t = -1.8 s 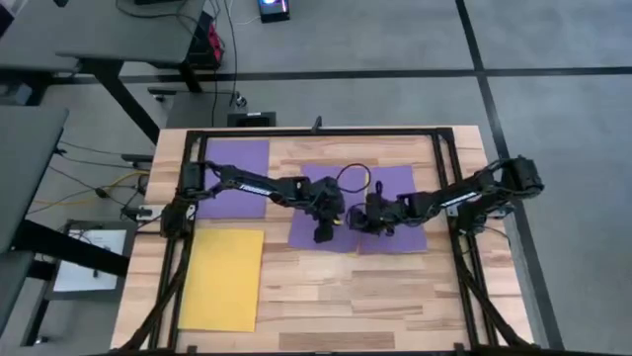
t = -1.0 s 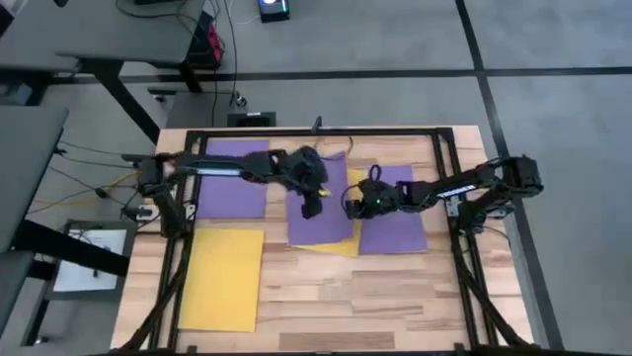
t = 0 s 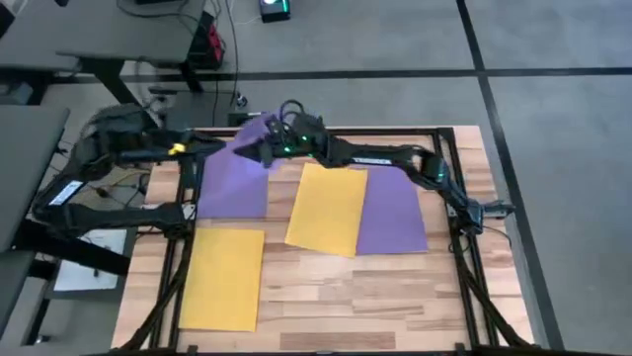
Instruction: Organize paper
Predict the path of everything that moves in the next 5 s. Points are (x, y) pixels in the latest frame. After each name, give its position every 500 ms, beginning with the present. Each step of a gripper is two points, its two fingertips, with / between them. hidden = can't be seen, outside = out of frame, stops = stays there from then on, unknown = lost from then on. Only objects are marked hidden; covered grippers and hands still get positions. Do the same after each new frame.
purple paper sheet: (237, 164) (233, 171) stops
left gripper: (226, 146)/(226, 142) (218, 150)/(218, 146) (212, 153)/(212, 149) (213, 153)/(213, 149) (213, 153)/(213, 149) (213, 153)/(213, 149) (213, 153)/(213, 149) (213, 153)/(213, 149) (213, 153)/(213, 149) (213, 153)/(213, 149) (223, 155)/(223, 151)
right gripper: (233, 152)/(233, 149) (240, 169)/(240, 166) (246, 183)/(246, 180) (245, 184)/(245, 181) (244, 185)/(244, 182) (244, 187)/(244, 184) (247, 189)/(246, 184) (252, 188)/(249, 182) (256, 190)/(252, 183) (261, 193)/(256, 187) (276, 190)/(268, 183)

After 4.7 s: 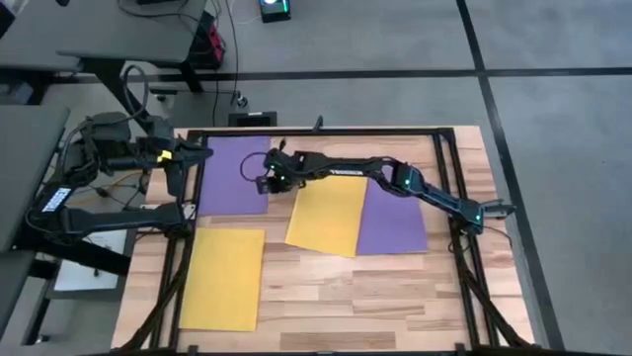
yellow paper sheet: (328, 209) (328, 209) (328, 209) (328, 209) (328, 209) (328, 209) (331, 210) (331, 206) (324, 224) (278, 247) (223, 269)
left gripper: (213, 153)/(213, 149) (229, 156)/(229, 152) (245, 158)/(245, 154) (270, 167)/(270, 164) (305, 188)/(305, 184) (322, 209)/(322, 205) (325, 215)/(325, 211) (318, 206)/(318, 202) (267, 190)/(267, 187) (222, 186)/(222, 182) (213, 186)/(213, 182)
right gripper: (264, 194)/(258, 189) (283, 187)/(275, 179) (303, 181)/(293, 170) (330, 186)/(319, 174) (362, 212)/(354, 200) (360, 217)/(357, 208) (345, 215)/(341, 208) (348, 207)/(347, 204) (338, 223)/(338, 220) (270, 244)/(270, 241) (234, 263)/(234, 260)

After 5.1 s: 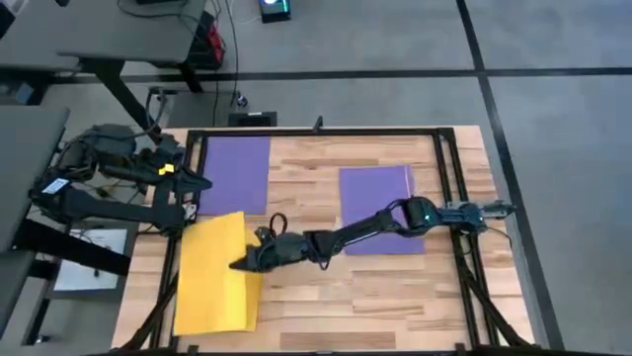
yellow paper sheet: (211, 274) (218, 275) (220, 274) (223, 272) (227, 273) (228, 275) (227, 274) stops
right gripper: (229, 267)/(229, 264) (238, 271)/(238, 268) (240, 271)/(240, 268) (242, 269)/(242, 266) (246, 272)/(245, 269) (250, 276)/(249, 273) (254, 277)/(251, 272) (260, 285)/(255, 277) (266, 292)/(259, 282) (270, 290)/(262, 280) (270, 288)/(262, 277)

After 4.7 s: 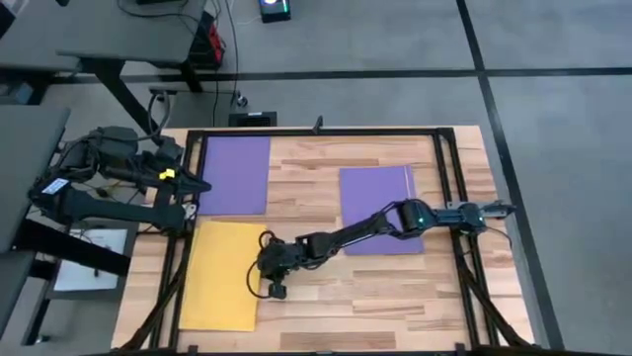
left gripper: (211, 189)/(211, 185) (211, 189)/(211, 185) (211, 189)/(211, 186) (210, 190)/(210, 187) (210, 191)/(210, 187) (210, 191)/(210, 187) (209, 192)/(209, 188) (225, 195)/(225, 191) (250, 200)/(250, 197) (269, 195)/(269, 191) (274, 182)/(274, 178)
right gripper: (270, 288)/(262, 277) (271, 288)/(262, 277) (273, 272)/(263, 263) (272, 266)/(262, 257) (271, 270)/(262, 261) (271, 272)/(261, 263) (271, 275)/(261, 266) (294, 261)/(283, 252) (332, 237)/(321, 226) (353, 224)/(343, 212) (345, 237)/(339, 223)

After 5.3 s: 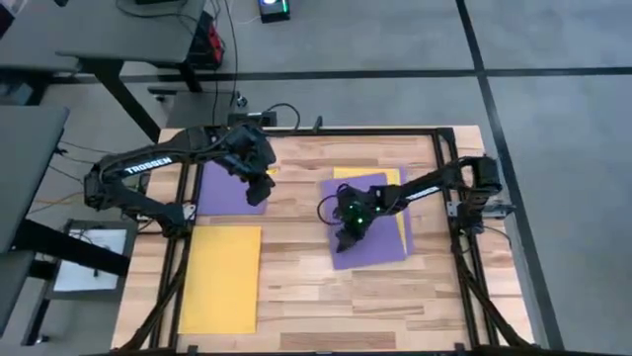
purple paper sheet: (361, 221) (361, 221) (353, 222) (332, 227) (319, 229) (319, 229) (316, 229) (308, 227) (299, 228) (303, 231) (310, 234)
left gripper: (274, 182)/(274, 178) (311, 191)/(312, 187) (331, 200)/(332, 196) (323, 208)/(324, 204) (315, 210)/(316, 206) (314, 216)/(315, 212) (318, 224)/(319, 221) (320, 224)/(321, 220) (317, 223)/(318, 219) (314, 224)/(315, 220) (311, 226)/(312, 222)
right gripper: (339, 252)/(335, 235) (365, 216)/(359, 202) (383, 196)/(375, 183) (386, 199)/(378, 186) (379, 213)/(371, 200) (359, 231)/(354, 220) (342, 236)/(338, 227) (334, 230)/(330, 222) (329, 228)/(325, 221) (327, 229)/(324, 223) (327, 230)/(324, 226)

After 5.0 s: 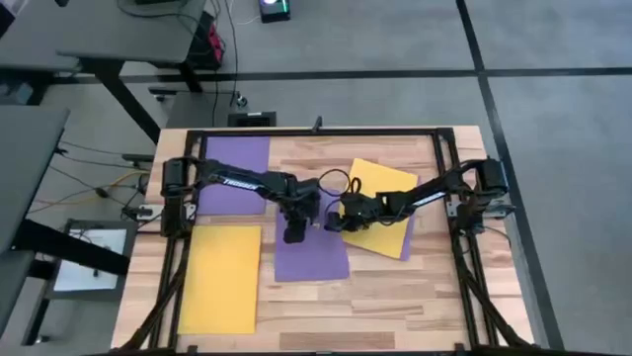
purple paper sheet: (310, 234) (308, 233) (306, 224) (300, 194) (267, 177) (235, 159) (232, 174) stops
left gripper: (311, 226)/(312, 222) (311, 226)/(312, 222) (306, 217)/(307, 213) (278, 190)/(278, 186) (248, 178)/(248, 174) (218, 165)/(218, 161) stops
right gripper: (327, 230)/(324, 226) (321, 230)/(319, 227) (318, 222)/(317, 219) (318, 195)/(318, 192) (285, 176)/(285, 173) (253, 157)/(253, 154) (252, 170)/(252, 167) (251, 166)/(251, 163) stops

